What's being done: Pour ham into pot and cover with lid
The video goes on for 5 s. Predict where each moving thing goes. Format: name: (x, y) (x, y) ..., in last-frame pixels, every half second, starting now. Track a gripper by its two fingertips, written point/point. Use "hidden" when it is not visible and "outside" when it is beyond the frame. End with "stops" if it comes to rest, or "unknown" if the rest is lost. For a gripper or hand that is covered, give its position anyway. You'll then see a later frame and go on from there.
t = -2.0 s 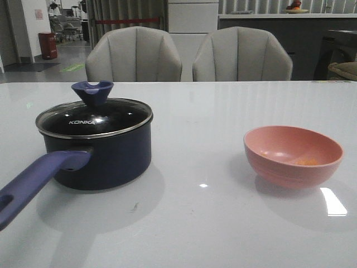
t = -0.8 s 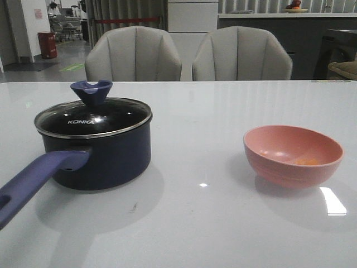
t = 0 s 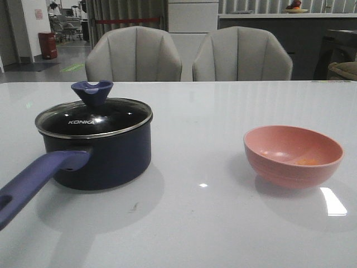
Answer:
glass lid with blue knob: (94, 114) (94, 114) (94, 114) (94, 114) (94, 114) (94, 114) (95, 112) (95, 109) (59, 82) (27, 74) (7, 130)
left gripper: outside outside (8, 27)/(34, 26) (49, 58)/(105, 58) (65, 79)/(121, 80) (68, 95)/(124, 97) (71, 101)/(124, 101) (72, 98)/(121, 98) (33, 69)/(84, 70) (3, 60)/(47, 61) (1, 114)/(12, 114)

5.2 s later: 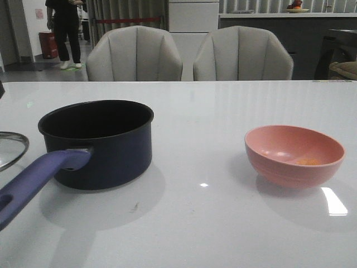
glass lid with blue knob: (0, 150) (0, 153) (0, 157) (0, 161) stops
pink bowl: (294, 156) (294, 156) (294, 156) (294, 156) (294, 156) (294, 156) (294, 156) (294, 156) (294, 156) (293, 152) (292, 149)
orange ham slices: (296, 167) (296, 167) (296, 167) (296, 167) (296, 167) (296, 167) (296, 167) (296, 167) (296, 167) (293, 163) (291, 160)
right gripper: outside outside outside outside outside outside outside outside (353, 117)/(356, 123) (337, 133)/(347, 138) (321, 149)/(336, 154)

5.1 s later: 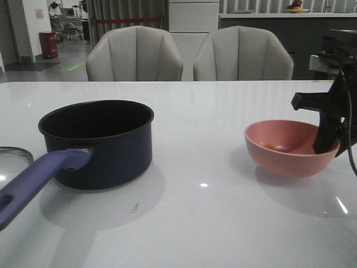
pink bowl: (292, 148) (211, 103) (131, 58) (94, 32) (79, 31) (76, 34) (75, 37) (121, 31) (189, 60) (236, 93) (271, 129)
orange ham slices: (290, 159) (211, 115) (133, 71) (95, 52) (86, 61) hidden hidden hidden hidden hidden hidden
right gripper: (318, 152)/(334, 157) (240, 105)/(255, 106) (162, 57)/(177, 56) (123, 28)/(138, 29) (99, 44)/(111, 51) (94, 54)/(106, 62) (94, 61)/(105, 69) (133, 34)/(147, 41) (212, 62)/(228, 65) (263, 94)/(279, 96) (298, 130)/(314, 131)

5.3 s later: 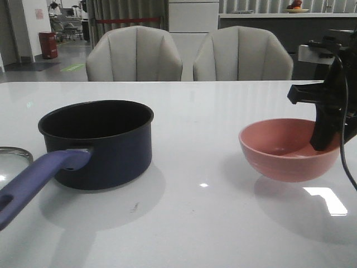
pink bowl: (290, 149) (291, 153) (292, 157) (293, 160) stops
left gripper: outside outside outside outside outside outside outside outside outside (0, 136)/(1, 137) (0, 152)/(3, 153)

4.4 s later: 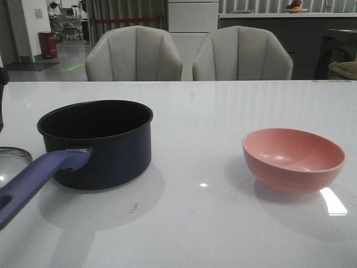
glass lid with blue knob: (0, 161) (0, 161) (0, 161) (0, 161) (0, 161) (0, 151) (0, 95) (67, 71) (85, 98) (88, 105) (89, 108)
left gripper: (0, 131)/(0, 132) (0, 152)/(3, 153) (0, 152)/(1, 153) (0, 152)/(0, 153) (0, 152)/(0, 153) (0, 137)/(0, 138) (0, 78)/(3, 80) (41, 51)/(84, 54) (60, 78)/(104, 82) (63, 86)/(108, 88) (64, 89)/(108, 91)

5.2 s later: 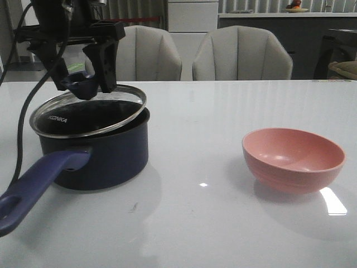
left gripper: (63, 90)/(108, 92) (33, 61)/(84, 63) (3, 32)/(61, 34) outside outside outside outside outside outside outside outside

